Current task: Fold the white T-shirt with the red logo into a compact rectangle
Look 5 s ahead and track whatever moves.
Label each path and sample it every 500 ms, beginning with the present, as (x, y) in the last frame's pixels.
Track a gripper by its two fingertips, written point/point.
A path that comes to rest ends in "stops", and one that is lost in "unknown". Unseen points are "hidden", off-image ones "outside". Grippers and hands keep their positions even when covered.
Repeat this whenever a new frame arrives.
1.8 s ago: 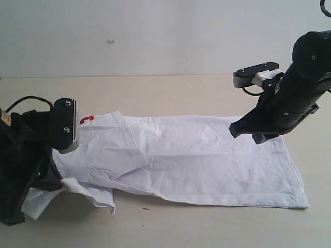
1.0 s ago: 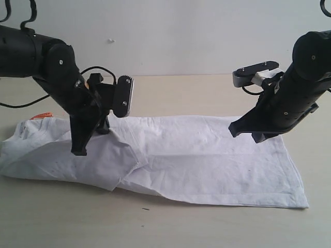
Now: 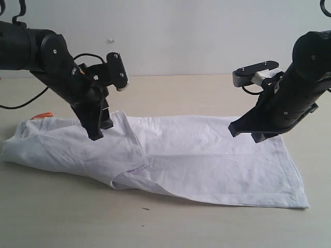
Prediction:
white T-shirt with red logo: (157, 157) (157, 157) (157, 157) (157, 157) (164, 157) (162, 155) (153, 152) (155, 150) (174, 155) (194, 157) (204, 158)
robot's left gripper: (104, 107)/(109, 127) (50, 108)/(51, 108) (5, 131)/(16, 129) outside/(22, 140) (18, 153)/(36, 144) (39, 147)/(41, 146) outside (84, 85)/(87, 83) (161, 106)/(165, 105) (193, 94)/(198, 93) (202, 95)/(207, 94)
robot's right gripper: (255, 138)/(255, 138) (255, 140)/(256, 140) (255, 140)/(255, 140) (255, 143)/(256, 143) (256, 144)/(256, 144) (256, 145)/(256, 145) (255, 146)/(255, 146) (256, 144)/(257, 144) (279, 124)/(279, 124) (274, 146)/(274, 146) (257, 162)/(257, 162)

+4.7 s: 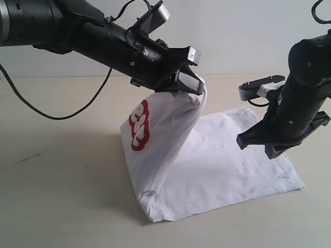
white T-shirt with red logo: (202, 157) (206, 158) (210, 160) (214, 161) (216, 165) (216, 165) (212, 162) (207, 160) (206, 160) (190, 160) (172, 158)
robot's left gripper: (199, 91)/(204, 89) (202, 99)/(206, 98) (223, 100)/(229, 100) (241, 106)/(247, 106) (225, 121)/(249, 124) (196, 172)/(207, 176) (162, 174)/(172, 179) (155, 148)/(166, 151) (159, 141)/(170, 144) (140, 145)/(151, 148) (119, 145)/(130, 147)
robot's right gripper: (269, 154)/(269, 154) (255, 171)/(255, 171) (252, 173)/(252, 173) (275, 149)/(275, 149) (291, 123)/(291, 123) (245, 127)/(246, 127) (264, 142)/(264, 142) (240, 158)/(240, 158) (237, 178)/(237, 178) (214, 179)/(214, 179) (212, 160)/(213, 160)

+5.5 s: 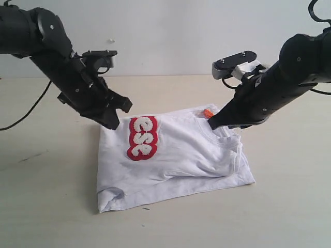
robot's left gripper: (113, 126)/(117, 127) (112, 169)/(113, 169) (111, 167)/(112, 167) (109, 155)/(110, 155) (81, 126)/(81, 126) (55, 133)/(55, 133) (32, 130)/(32, 130) (19, 127)/(19, 127) (19, 127)/(19, 127) outside outside
robot's right gripper: (229, 123)/(229, 123) (233, 155)/(234, 155) (227, 174)/(228, 174) (226, 183)/(226, 183) (241, 115)/(241, 115) (257, 109)/(257, 109) (275, 114)/(275, 114) (282, 105)/(282, 105) stops

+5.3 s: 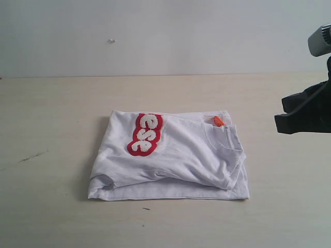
robot's right gripper: (282, 105)/(282, 105) (282, 105)/(282, 105) (282, 105)/(282, 105) (282, 105)/(282, 105) (282, 105)/(282, 105) (282, 105)/(282, 105) (282, 105)/(282, 105) (282, 105)/(282, 105) (282, 105)/(282, 105) (293, 103)/(293, 103) outside

